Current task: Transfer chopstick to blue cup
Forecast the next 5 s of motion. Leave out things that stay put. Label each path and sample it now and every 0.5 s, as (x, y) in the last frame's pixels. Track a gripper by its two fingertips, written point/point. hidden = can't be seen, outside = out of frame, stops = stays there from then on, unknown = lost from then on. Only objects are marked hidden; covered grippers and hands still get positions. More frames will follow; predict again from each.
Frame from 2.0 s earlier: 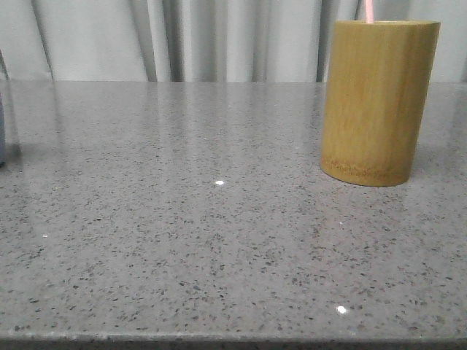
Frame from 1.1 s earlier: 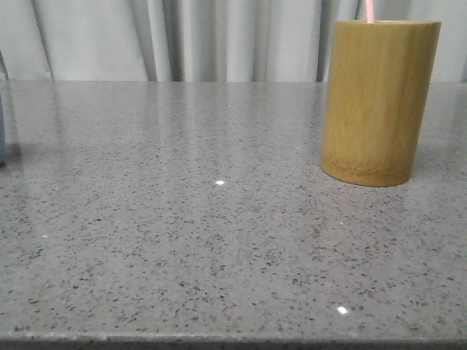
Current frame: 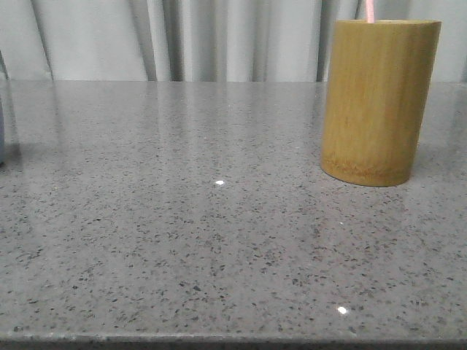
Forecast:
blue cup: (1, 128) (1, 128) (1, 128) (1, 128) (21, 97) (56, 58) (159, 86) (219, 104) (231, 108) stops
black gripper: outside outside outside outside outside outside outside (171, 75)/(196, 67) (169, 54)/(217, 42) outside outside

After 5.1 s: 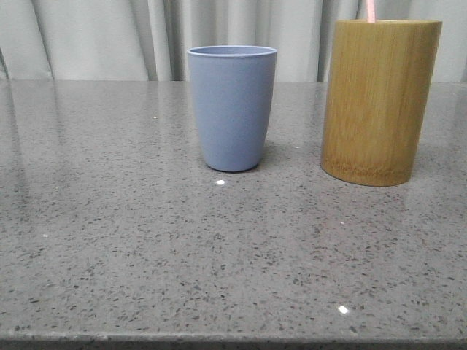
pink chopstick: (374, 64) (374, 64) (374, 62) (377, 51) hidden hidden (237, 21) (230, 54) (226, 59) (221, 62) (220, 63)

